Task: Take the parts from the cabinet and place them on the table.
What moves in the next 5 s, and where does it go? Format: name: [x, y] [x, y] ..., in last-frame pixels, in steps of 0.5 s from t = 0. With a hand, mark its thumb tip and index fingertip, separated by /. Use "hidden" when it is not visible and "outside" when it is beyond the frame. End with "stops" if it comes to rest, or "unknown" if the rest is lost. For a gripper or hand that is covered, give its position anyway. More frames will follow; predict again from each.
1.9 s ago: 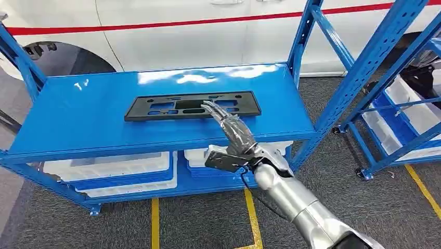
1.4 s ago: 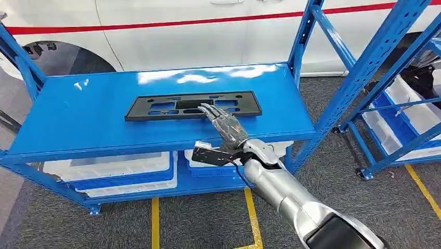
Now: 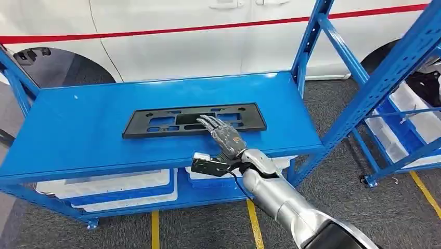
black license plate holder: [195, 120] [198, 133] [202, 151] [207, 157] [211, 161] [211, 161] [211, 161] [211, 161] [211, 161] [213, 156] [219, 153]
right robot hand: [209, 157]/[196, 120] [212, 156]/[200, 119] [213, 157]/[203, 119] [236, 138]/[232, 104] [256, 132]/[255, 98] [265, 176]/[258, 130] [269, 199]/[256, 152] [268, 206]/[250, 163] [255, 191]/[245, 149] [257, 175]/[252, 148] [266, 171]/[261, 153]

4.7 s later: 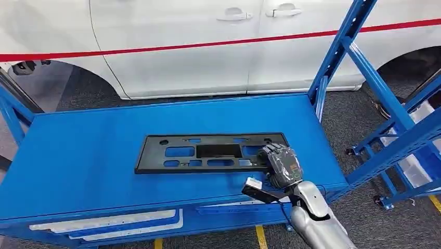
black license plate holder: [214, 153] [222, 153] [215, 142] [207, 143] [206, 152] [206, 160] [210, 158] [215, 151] [216, 149] [213, 154] [210, 158]
right robot hand: [263, 171]/[258, 153] [269, 171]/[263, 153] [273, 165]/[265, 144] [278, 161]/[267, 138] [283, 165]/[270, 141] [286, 170]/[272, 146] [294, 171]/[280, 145] [297, 165]/[285, 139] [299, 164]/[286, 138] [294, 168]/[281, 142] [289, 172]/[276, 146]

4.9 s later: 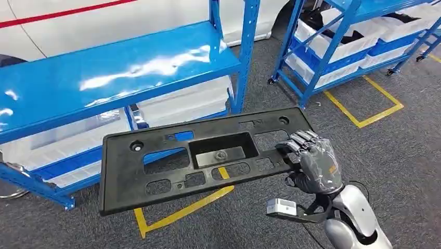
black license plate holder: [209, 158] [211, 160] [216, 152] [222, 144] [231, 140] [240, 135] [249, 135] [259, 137] [269, 139] [280, 142] [293, 144]
right robot hand: [289, 171]/[276, 146] [289, 174]/[276, 149] [294, 168]/[281, 142] [299, 162]/[286, 136] [304, 159]/[291, 134] [310, 157]/[297, 131] [316, 159]/[303, 134] [325, 163]/[312, 137] [339, 168]/[326, 141] [354, 174]/[340, 146] [366, 181]/[354, 151]

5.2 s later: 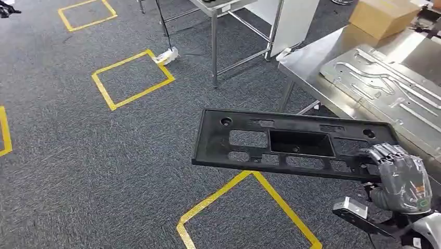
black license plate holder: [300, 144] [320, 137] [333, 138] [339, 132] [345, 125] [347, 124] [349, 125] [311, 96] [273, 72] [232, 69] [231, 76]
right robot hand: [370, 184]/[359, 153] [387, 180]/[374, 149] [400, 183]/[387, 151] [402, 177]/[392, 146] [404, 172]/[397, 141] [407, 166]/[397, 136] [409, 167]/[399, 138] [367, 129]/[359, 104] [325, 96]/[318, 77] [280, 89]/[276, 71] [274, 95]/[271, 78]

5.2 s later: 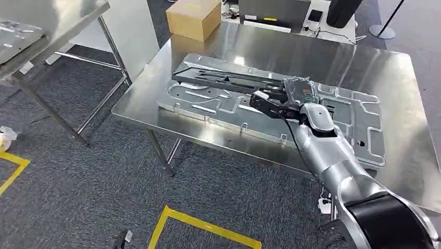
black license plate holder: [242, 82] [276, 91] [283, 96] [285, 100] [285, 100] [285, 102] [296, 107] [314, 114] [347, 131] [385, 150] [411, 172]
right robot hand: [282, 100]/[279, 85] [316, 109]/[313, 94] [311, 106]/[314, 82] [281, 104]/[291, 65] [214, 119]/[220, 66] [203, 129]/[206, 74] [210, 130]/[213, 76] [214, 132]/[217, 78] [216, 130]/[218, 77] [218, 127]/[219, 77] [222, 131]/[222, 83]

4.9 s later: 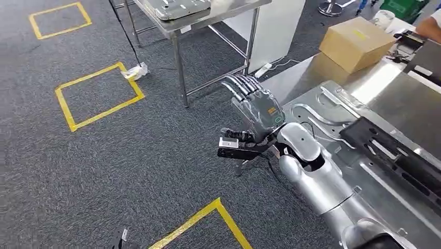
black license plate holder: [408, 168] [425, 189] [435, 206] hidden hidden hidden hidden hidden hidden hidden hidden
right robot hand: [221, 131]/[221, 83] [224, 131]/[225, 84] [225, 133]/[227, 86] [232, 131]/[228, 85] [239, 129]/[229, 84] [244, 128]/[230, 84] stops

